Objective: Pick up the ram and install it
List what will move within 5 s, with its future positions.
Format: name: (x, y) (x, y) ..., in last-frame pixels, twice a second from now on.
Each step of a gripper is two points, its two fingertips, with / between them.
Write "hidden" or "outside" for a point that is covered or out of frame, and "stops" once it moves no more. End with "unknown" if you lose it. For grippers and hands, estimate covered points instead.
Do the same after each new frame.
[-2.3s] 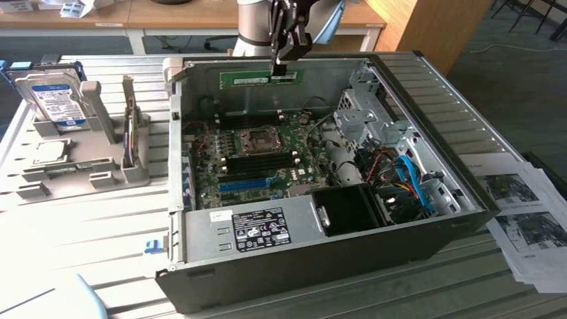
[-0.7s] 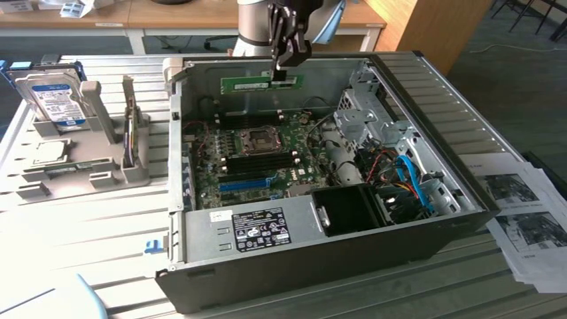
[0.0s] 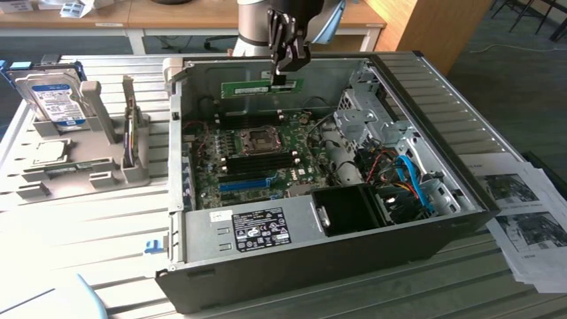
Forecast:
green RAM stick: (262, 88) (262, 91) (261, 93) (261, 94) (262, 95) (262, 96) (262, 97) (263, 98) (263, 99) (262, 103) (262, 106)
robot gripper: (280, 85)/(279, 82) (280, 88)/(279, 86) (280, 90)/(279, 88) (280, 91)/(279, 89) (280, 92)/(279, 89) (280, 92)/(279, 90) (280, 93)/(279, 90) (281, 94)/(280, 92) (282, 96)/(281, 93) (281, 99)/(280, 97) (280, 103)/(279, 100)

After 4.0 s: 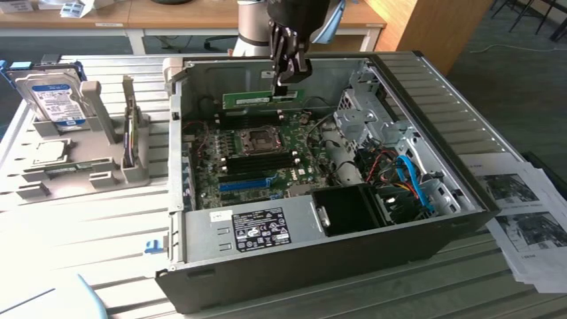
green RAM stick: (263, 99) (262, 103) (262, 106) (261, 109) (260, 112) (260, 115) (260, 118) stops
robot gripper: (282, 96)/(281, 93) (281, 99)/(280, 97) (280, 103)/(279, 100) (279, 107)/(278, 104) (279, 110)/(278, 107) (279, 112)/(278, 110) (278, 115)/(278, 112) (278, 118)/(277, 115) stops

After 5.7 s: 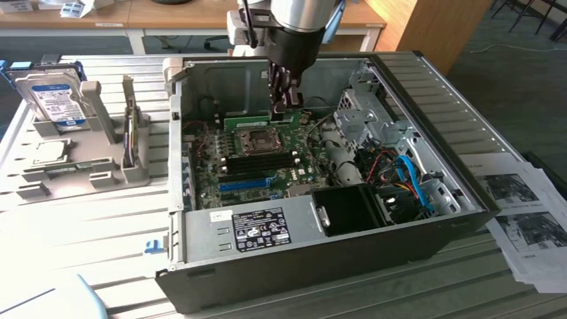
green RAM stick: (260, 121) (260, 123) (260, 125) (260, 128) (260, 131) (260, 134) (260, 136) stops
robot gripper: (278, 121)/(277, 118) (278, 122)/(277, 119) (277, 124)/(276, 121) (277, 127)/(276, 124) (276, 130)/(276, 128) (276, 132)/(276, 129) (276, 134)/(275, 132) stops

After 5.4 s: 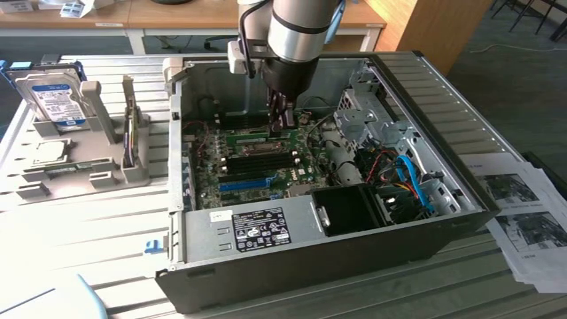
green RAM stick: (260, 139) (260, 141) (260, 143) (260, 144) (260, 146) (260, 146) (260, 148) (260, 148) stops
robot gripper: (276, 137)/(275, 135) (276, 139)/(275, 136) (276, 140)/(275, 138) (276, 142)/(275, 139) (276, 143)/(275, 141) (276, 145)/(275, 142) (276, 146)/(275, 143) (276, 147)/(276, 144) stops

